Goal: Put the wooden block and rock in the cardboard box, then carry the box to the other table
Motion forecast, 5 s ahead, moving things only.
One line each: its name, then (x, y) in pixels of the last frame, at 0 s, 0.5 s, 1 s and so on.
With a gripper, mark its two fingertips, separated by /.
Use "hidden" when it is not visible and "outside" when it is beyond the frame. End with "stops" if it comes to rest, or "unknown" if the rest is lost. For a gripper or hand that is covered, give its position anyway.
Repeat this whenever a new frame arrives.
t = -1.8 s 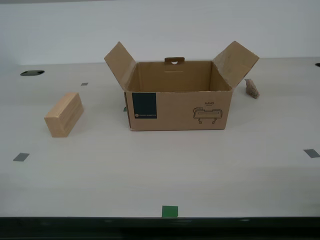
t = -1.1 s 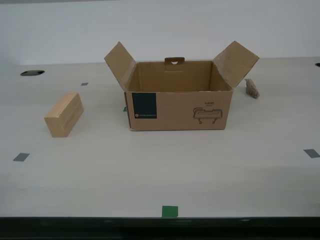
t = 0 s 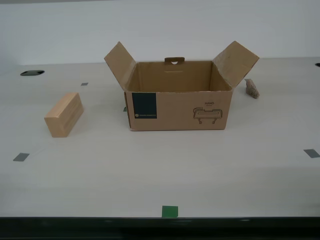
left gripper: outside outside outside outside outside outside (1, 52)/(38, 38) (14, 75)/(49, 63) (22, 86)/(56, 75) (25, 86)/(58, 76) (26, 85)/(60, 76)
right gripper: outside outside outside outside outside outside (295, 5)/(319, 5) (285, 14)/(314, 13) (274, 18)/(303, 17) (267, 25)/(295, 25) (261, 35)/(287, 35)

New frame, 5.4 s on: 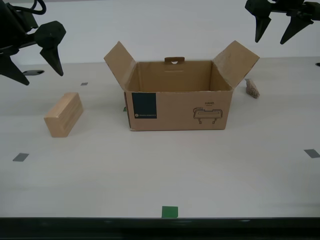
left gripper: (28, 85)/(62, 76) (29, 83)/(64, 76) (30, 82)/(66, 77) (30, 82)/(66, 78) (30, 82)/(66, 78) (31, 82)/(67, 78) (31, 82)/(67, 77) (32, 82)/(68, 76) (34, 81)/(69, 75) (41, 86)/(75, 81) (50, 101)/(82, 98)
right gripper: (257, 42)/(281, 43) (256, 41)/(280, 43) (255, 40)/(279, 42) (253, 46)/(276, 48) (249, 56)/(272, 57) (246, 65)/(268, 67) (243, 74)/(265, 75) (241, 81)/(262, 82) (241, 86)/(263, 88) (242, 92)/(263, 93) (242, 92)/(263, 93)

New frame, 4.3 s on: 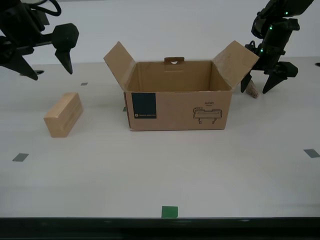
left gripper: (37, 79)/(71, 74) (50, 98)/(82, 95) (52, 106)/(84, 105) (53, 109)/(84, 109) (51, 112)/(83, 112) (49, 115)/(82, 116) (49, 115)/(82, 116) (49, 115)/(82, 116) (49, 116)/(82, 116) (54, 114)/(76, 117) (55, 113)/(74, 117)
right gripper: (242, 92)/(263, 93) (242, 92)/(263, 93) (242, 92)/(263, 93) (241, 91)/(263, 92) (240, 89)/(261, 90) (239, 88)/(260, 88) (238, 87)/(259, 88) (239, 87)/(259, 88) (243, 88)/(255, 88) stops

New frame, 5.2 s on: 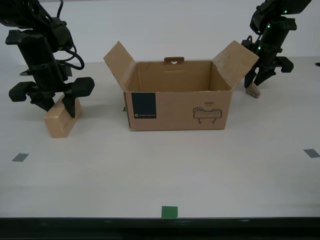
wooden block: (63, 116) (61, 97) (57, 66) (53, 36) (55, 14) (73, 3) hidden (128, 3) (161, 26) (159, 33) (158, 41)
small brown rock: (253, 89) (255, 78) (263, 58) (271, 37) (277, 12) hidden hidden (229, 0) (221, 28) (216, 39) (211, 50)
left gripper: (55, 113)/(74, 118) (52, 94)/(72, 99) (47, 64)/(69, 69) (41, 33)/(66, 39) (43, 9)/(69, 15) outside outside outside (151, 26)/(169, 30) (150, 35)/(167, 39) (148, 44)/(166, 47)
right gripper: (246, 88)/(255, 86) (248, 76)/(257, 74) (255, 56)/(265, 54) (262, 36)/(273, 33) outside outside outside outside (212, 17)/(223, 20) (208, 29)/(219, 32) (203, 41)/(214, 43)

